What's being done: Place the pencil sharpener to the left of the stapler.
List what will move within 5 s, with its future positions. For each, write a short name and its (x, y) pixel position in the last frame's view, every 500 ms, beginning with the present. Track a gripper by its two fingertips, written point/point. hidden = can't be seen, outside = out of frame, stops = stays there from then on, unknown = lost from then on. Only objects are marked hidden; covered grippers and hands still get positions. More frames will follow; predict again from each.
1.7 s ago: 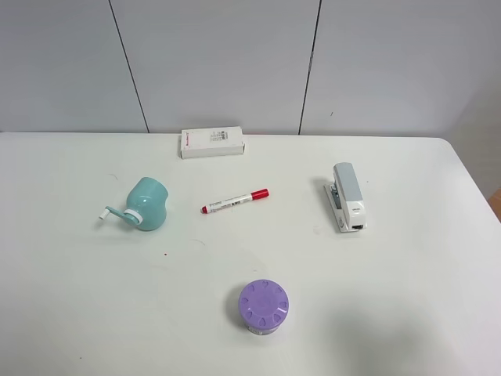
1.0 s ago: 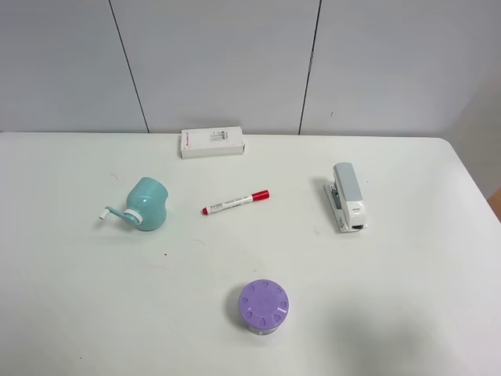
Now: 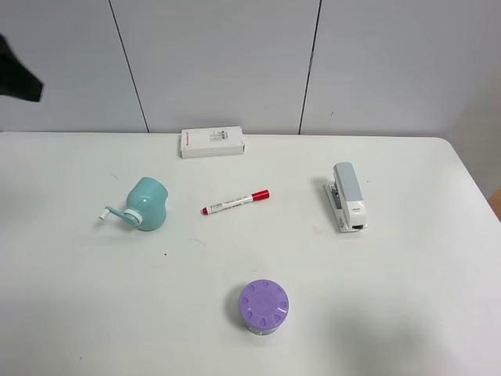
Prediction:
teal pencil sharpener: (144, 205) (144, 205) (144, 205) (144, 205) (144, 205) (144, 200) (145, 190) (194, 188) (259, 189) (296, 196) (307, 201)
black robot gripper: (0, 86)/(39, 100) (40, 118)/(83, 132) (80, 150)/(127, 164) (120, 181)/(170, 195) (123, 200)/(172, 212) (125, 203)/(171, 212) (126, 191)/(167, 195) (176, 188)/(217, 192) (240, 187)/(283, 194) (283, 193)/(314, 207) (301, 198)/(316, 219)

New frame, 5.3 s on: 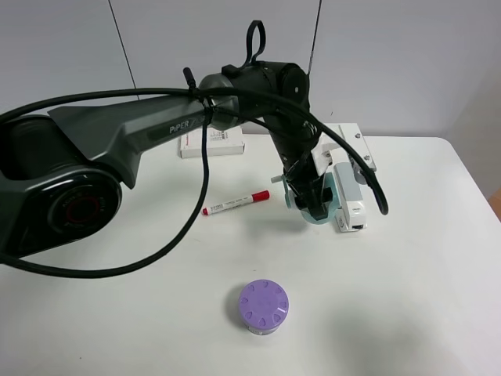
teal pencil sharpener: (312, 198) (302, 211) (301, 207) (305, 209) (309, 209) stops
black robot gripper: (308, 197)/(320, 219) (298, 208)/(309, 229) (298, 205)/(309, 227) (301, 207)/(313, 228) (299, 202)/(320, 235) (276, 142)/(317, 172) (136, 50)/(192, 69) outside outside outside outside

